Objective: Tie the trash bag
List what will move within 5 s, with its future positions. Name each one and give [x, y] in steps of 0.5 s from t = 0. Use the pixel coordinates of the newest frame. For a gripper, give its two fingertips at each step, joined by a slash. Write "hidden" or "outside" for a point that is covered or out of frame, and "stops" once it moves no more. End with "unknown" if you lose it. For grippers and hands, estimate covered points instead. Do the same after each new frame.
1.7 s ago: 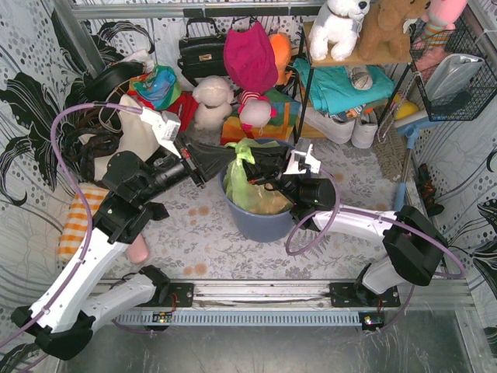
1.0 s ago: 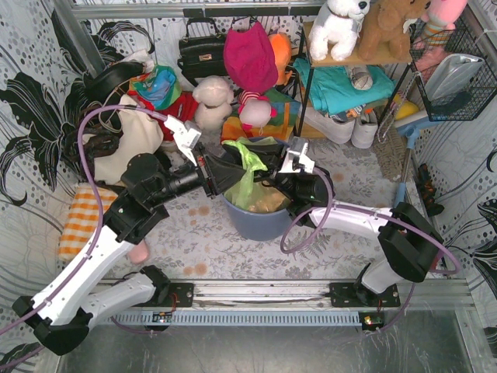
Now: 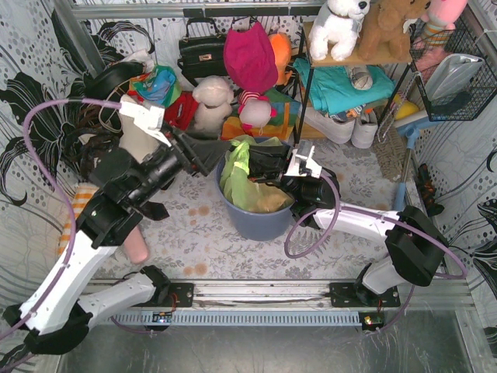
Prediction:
robot's left gripper: [218, 136]/[232, 144] [231, 137]/[240, 142] [233, 140]/[233, 140] [227, 136]/[227, 136] [224, 138]/[236, 143] [233, 140]/[233, 140] [232, 139]/[232, 139] [228, 130]/[228, 130] [233, 127]/[233, 127] [236, 128]/[236, 128] [238, 128]/[238, 128]
robot's right gripper: [230, 143]/[230, 143] [230, 143]/[230, 143] [230, 143]/[230, 143] [231, 143]/[231, 143] [231, 143]/[231, 143] [231, 143]/[231, 143] [232, 143]/[232, 143] [233, 145]/[233, 144] [243, 155]/[247, 147] [247, 153]/[257, 134] [239, 137]/[249, 124]

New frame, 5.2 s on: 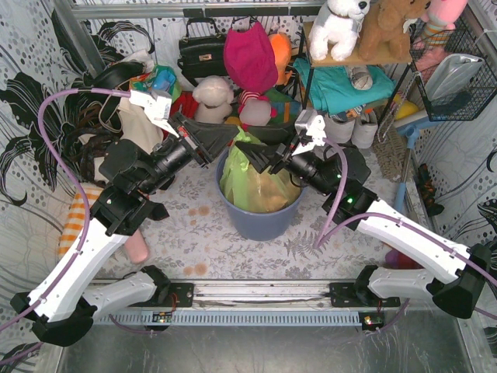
robot's left gripper: [238, 129]/[238, 129] [229, 122]/[241, 130] [232, 129]/[244, 136] [217, 112]/[219, 113] [223, 129]/[234, 136] [244, 130]/[253, 136] [244, 120]/[249, 122] [248, 119]/[248, 119] [248, 120]/[248, 120] [247, 124]/[247, 124] [247, 125]/[247, 125]
robot's right gripper: [239, 140]/[247, 128] [241, 135]/[241, 135] [241, 135]/[241, 135] [241, 136]/[241, 136] [241, 136]/[241, 136] [241, 136]/[241, 136] [240, 137]/[240, 137] [238, 141]/[243, 133] [253, 144]/[262, 136] [242, 159]/[249, 158] [235, 155]/[242, 155]

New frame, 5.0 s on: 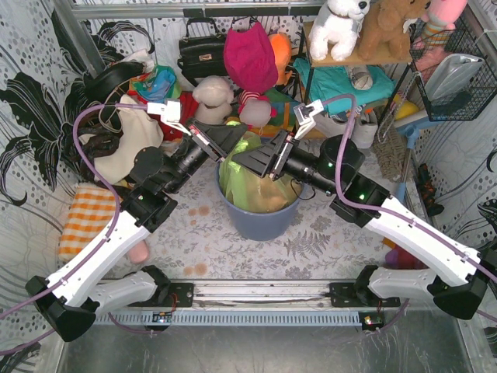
robot's left gripper: [247, 125]/[247, 125] [247, 126]/[247, 126] [247, 128]/[247, 128] [244, 119]/[244, 119] [240, 124]/[240, 124] [242, 131]/[242, 131] [252, 126]/[252, 126] [259, 125]/[259, 125] [258, 128]/[258, 128] stops
robot's right gripper: [235, 155]/[241, 155] [241, 156]/[242, 156] [257, 155]/[257, 155] [255, 181]/[255, 181] [267, 221]/[267, 221] [276, 239]/[276, 239] [260, 212]/[260, 212] [256, 166]/[256, 166] [263, 177]/[270, 171] [260, 199]/[268, 196] [254, 210]/[259, 209]

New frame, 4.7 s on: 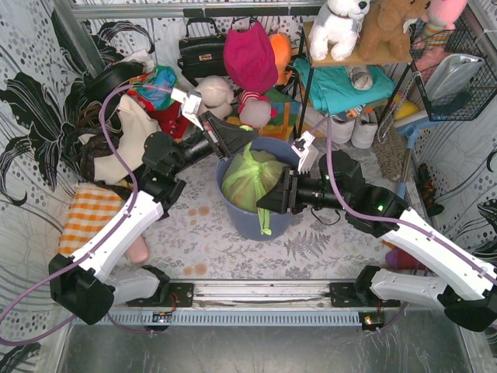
robot's right gripper: [258, 203]/[263, 201] [258, 211]/[263, 211] [263, 213]/[266, 213] [259, 218]/[259, 218] [252, 216]/[252, 216] [243, 210]/[243, 208] [246, 205]/[246, 203] [250, 204]/[253, 204] [251, 224]/[255, 224] [258, 222]/[262, 223] [260, 223]/[263, 223]

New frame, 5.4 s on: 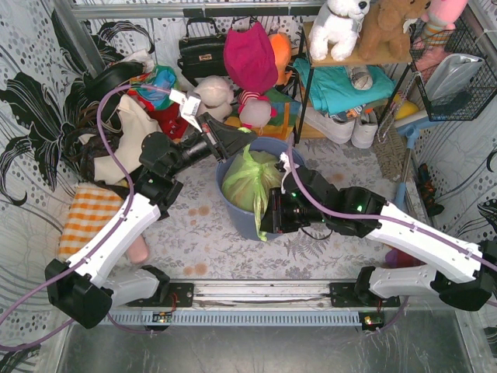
green trash bag: [257, 181] [256, 185] [256, 188] [255, 190] [255, 189] [254, 188] [249, 188] [245, 185] [251, 174] [264, 159] [275, 164]
blue bin: [259, 189] [258, 191] [256, 194] [255, 195] [255, 194] [254, 193] [248, 192] [244, 190] [252, 176] [268, 154] [280, 163]
robot's left gripper: [256, 133]/[256, 133] [253, 123]/[253, 123] [257, 108]/[257, 108] [264, 128]/[264, 128] [261, 113]/[261, 113] [255, 122]/[255, 122] [251, 116]/[251, 116] [253, 116]/[253, 116] [261, 72]/[261, 72] [278, 89]/[278, 89] [272, 93]/[272, 93]
robot's right gripper: [260, 227]/[264, 226] [258, 242]/[259, 242] [251, 239]/[251, 239] [249, 257]/[249, 257] [245, 248]/[245, 248] [245, 250]/[245, 250] [246, 252]/[246, 252] [244, 238]/[244, 238] [245, 151]/[245, 151] [257, 141]/[257, 141] [288, 168]/[302, 167]

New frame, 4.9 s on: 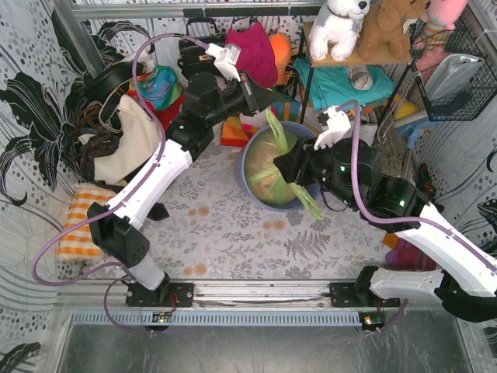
green trash bag: [276, 166] [273, 159] [272, 158] [271, 157] [260, 168] [253, 188] [252, 194] [251, 192] [251, 186] [252, 182] [252, 182]
blue bin: [281, 166] [278, 156] [278, 154] [277, 153] [262, 183] [253, 198] [252, 200] [252, 200] [253, 193] stops
robot's left gripper: [276, 93]/[276, 93] [265, 84]/[265, 84] [262, 85]/[262, 85] [262, 84]/[262, 84] [259, 73]/[259, 73] [254, 107]/[254, 107] [237, 128]/[237, 128] [256, 102]/[256, 102] [269, 109]/[269, 109] [251, 99]/[262, 105] [183, 116]/[211, 114]
robot's right gripper: [276, 158]/[288, 156] [302, 196]/[319, 196] [301, 195]/[312, 196] [294, 187]/[294, 187] [277, 149]/[277, 149] [279, 197]/[279, 197] [279, 238]/[279, 238] [267, 188]/[267, 188] [248, 138]/[248, 138] [267, 129]/[276, 122] [309, 129]/[342, 126]

